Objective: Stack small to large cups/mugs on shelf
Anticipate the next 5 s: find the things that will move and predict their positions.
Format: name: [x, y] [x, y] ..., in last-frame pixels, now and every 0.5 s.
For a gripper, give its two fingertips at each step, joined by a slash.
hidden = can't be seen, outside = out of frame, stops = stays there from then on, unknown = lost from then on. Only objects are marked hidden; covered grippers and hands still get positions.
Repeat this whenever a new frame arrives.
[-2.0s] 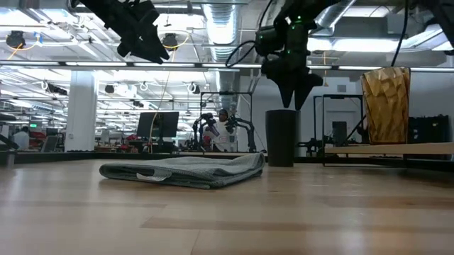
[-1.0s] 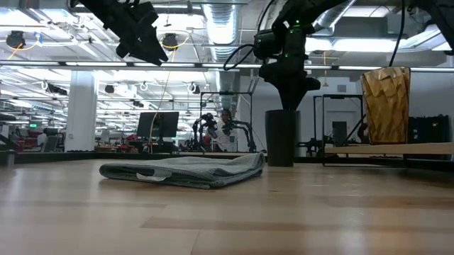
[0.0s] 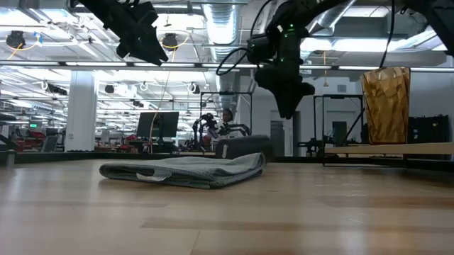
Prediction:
black cup: [245, 150] [229, 150] [214, 150] [211, 150] [217, 150] [231, 151] [241, 151] [250, 151] [245, 151] [232, 151] [224, 151]
robot's left gripper: [161, 65]/[167, 61] [163, 70]/[168, 66] [173, 102]/[180, 100] [173, 99]/[182, 97] [171, 108]/[179, 105] [185, 142]/[193, 138] [212, 151]/[221, 145] [214, 149]/[223, 143] [215, 150]/[224, 143] [212, 150]/[222, 145] [187, 158]/[197, 156]
robot's right gripper: [283, 118]/[289, 119] [282, 117]/[288, 119] [282, 117]/[287, 119] [281, 117]/[286, 119] [272, 117]/[277, 118] [266, 111]/[272, 113] [278, 113]/[283, 114] [283, 123]/[289, 124] [267, 126]/[273, 129] [259, 124]/[265, 127] [257, 123]/[263, 126]

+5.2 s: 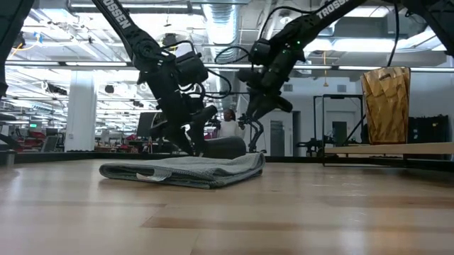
black cup: [221, 151] [224, 151] [223, 151] [224, 151] [225, 151] [226, 151] [228, 145] [231, 137] [242, 127] [264, 89] [277, 42]
robot's left gripper: [193, 154]/[203, 152] [193, 161]/[204, 159] [194, 164]/[205, 162] [195, 164]/[206, 162] [195, 164]/[207, 162] [196, 165]/[207, 162] [194, 165]/[205, 162] [194, 164]/[205, 161] [198, 163]/[209, 160] [201, 139]/[210, 135] [176, 57]/[183, 51]
robot's right gripper: [248, 117]/[253, 121] [248, 143]/[254, 147] [244, 134]/[249, 138] [241, 130]/[245, 134] [245, 134]/[250, 138] [240, 139]/[245, 144] [233, 131]/[236, 136] [228, 122]/[229, 123] [237, 118]/[237, 118] [265, 78]/[265, 78] [276, 36]/[276, 36]

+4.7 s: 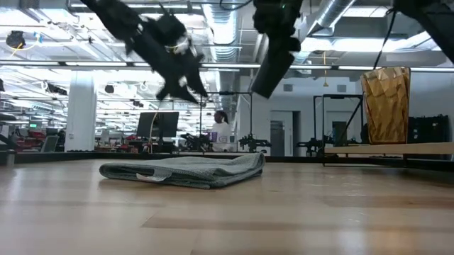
black cup: [273, 70] [280, 24] [313, 12] [367, 31] [425, 63] [446, 82] [443, 90] [440, 99] stops
robot's left gripper: [200, 106]/[208, 100] [160, 45]/[167, 40] [156, 54]/[163, 51] [159, 53]/[165, 49] [157, 54]/[164, 50] [156, 55]/[163, 51] stops
robot's right gripper: [270, 61]/[271, 61] [279, 10]/[279, 10] outside [382, 3]/[382, 3] [433, 46]/[433, 46] [440, 72]/[440, 72] [426, 87]/[426, 87] [425, 86]/[425, 87] [421, 88]/[423, 89] [420, 87]/[425, 89] [422, 76]/[432, 82]

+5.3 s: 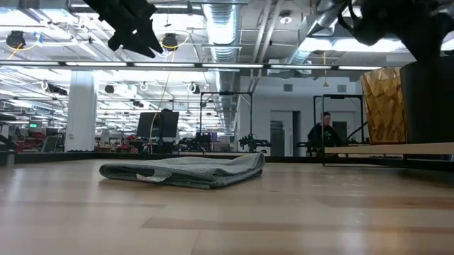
robot's left gripper: [155, 57]/[162, 53] [159, 55]/[165, 50] [153, 42]/[152, 30] [65, 17]/outside outside outside outside outside outside outside outside
robot's right gripper: [424, 60]/[435, 66] [339, 18]/[348, 30] outside [284, 23]/[289, 30] [277, 33]/[281, 39] [280, 18]/[284, 26] [281, 20]/[285, 27] [284, 23]/[288, 29] stops

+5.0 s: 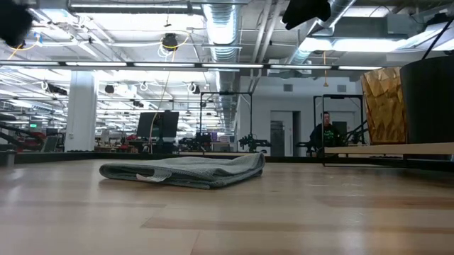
blue faceted cup: hidden hidden [214, 90] [238, 118] [259, 128] [263, 134] stops
robot's left gripper: outside [75, 55]/[75, 55] [186, 83]/[186, 83] [233, 117]/[233, 117] [248, 122]/[248, 121] [251, 118]/[252, 118] [253, 124]/[254, 124] [254, 124]/[257, 123] [250, 86]/[254, 82] [210, 30]/[214, 27] [167, 41]/[171, 36]
robot's right gripper: [284, 23]/[287, 29] [285, 23]/[288, 29] [286, 23]/[289, 30] [310, 38]/[313, 43] [316, 41]/[320, 46] [316, 41]/[320, 46] [316, 41]/[320, 46] [316, 41]/[320, 46] [317, 41]/[320, 46] [305, 35]/[309, 41] [279, 60]/[286, 67]

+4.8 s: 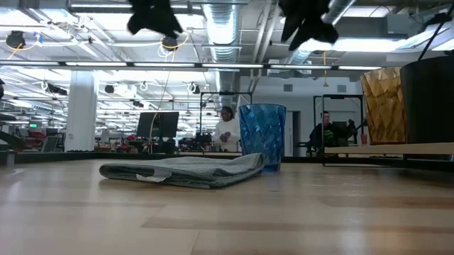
blue faceted cup: [262, 137] [261, 137] [259, 136] [242, 136] [242, 136] [251, 135] [281, 104] [322, 22] [393, 11] [447, 18] hidden
robot's left gripper: [179, 37]/[183, 33] [154, 52]/[158, 46] [154, 53]/[159, 48] [154, 54]/[158, 49] [153, 55]/[157, 50] stops
robot's right gripper: [283, 42]/[290, 51] [276, 87]/[282, 92] [275, 109]/[282, 112] [270, 105]/[277, 109] [256, 112]/[263, 116] [261, 124]/[263, 125] [279, 99]/[279, 99] [326, 19]/[327, 19] [407, 10]/[408, 10] outside outside

